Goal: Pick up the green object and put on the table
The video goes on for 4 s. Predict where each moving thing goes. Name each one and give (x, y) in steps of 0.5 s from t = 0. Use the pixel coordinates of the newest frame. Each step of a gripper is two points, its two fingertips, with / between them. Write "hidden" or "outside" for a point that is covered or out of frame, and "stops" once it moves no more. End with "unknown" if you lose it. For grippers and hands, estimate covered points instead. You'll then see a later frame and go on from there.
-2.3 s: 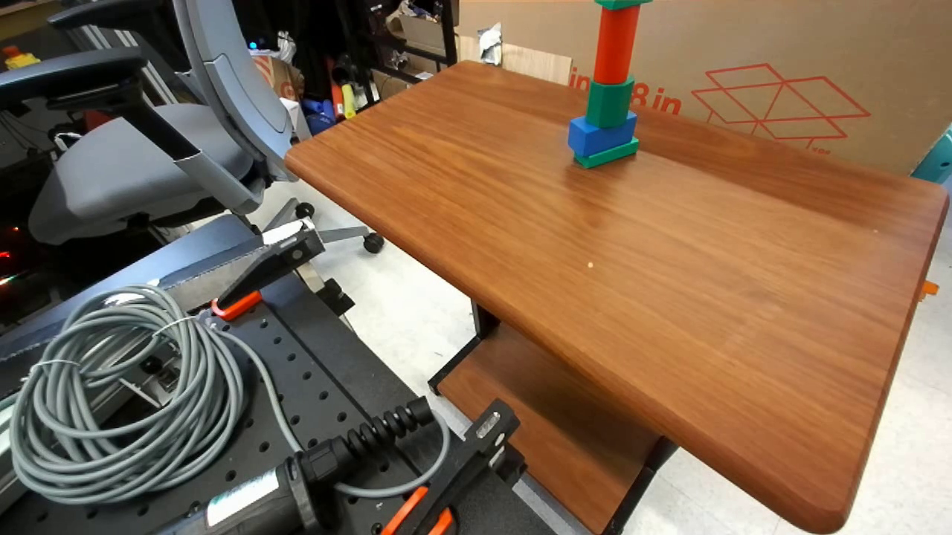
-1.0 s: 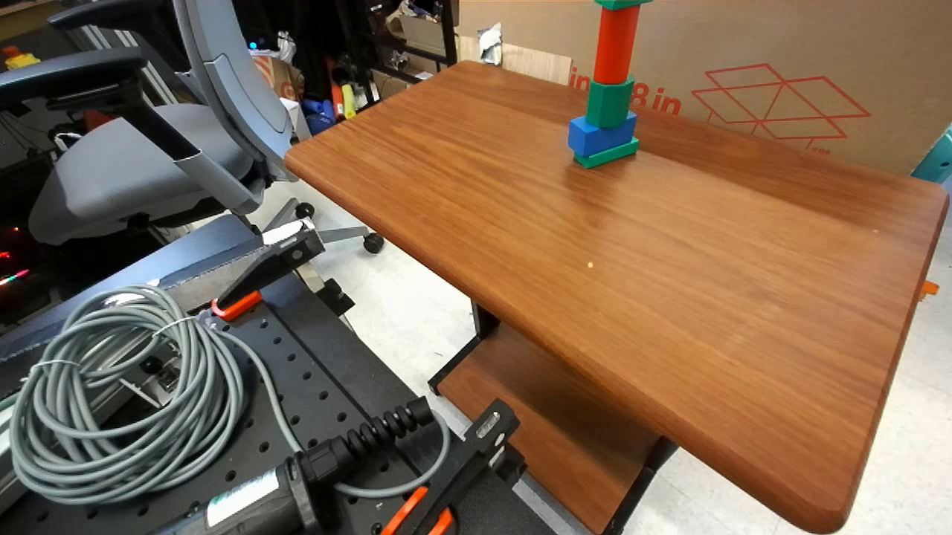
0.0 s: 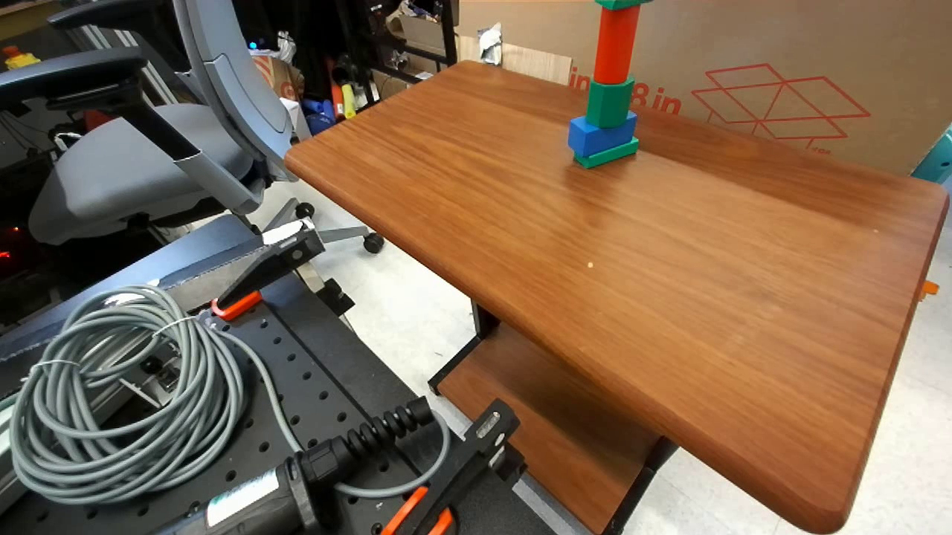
green half-cylinder block: (623, 0) (620, 0) (618, 0) hidden hidden (408, 51) (402, 143) (406, 186) (408, 186)
robot gripper: outside outside outside outside outside (399, 44)/(418, 56) (393, 136)/(413, 147) (391, 164)/(418, 177) (379, 132)/(424, 149)

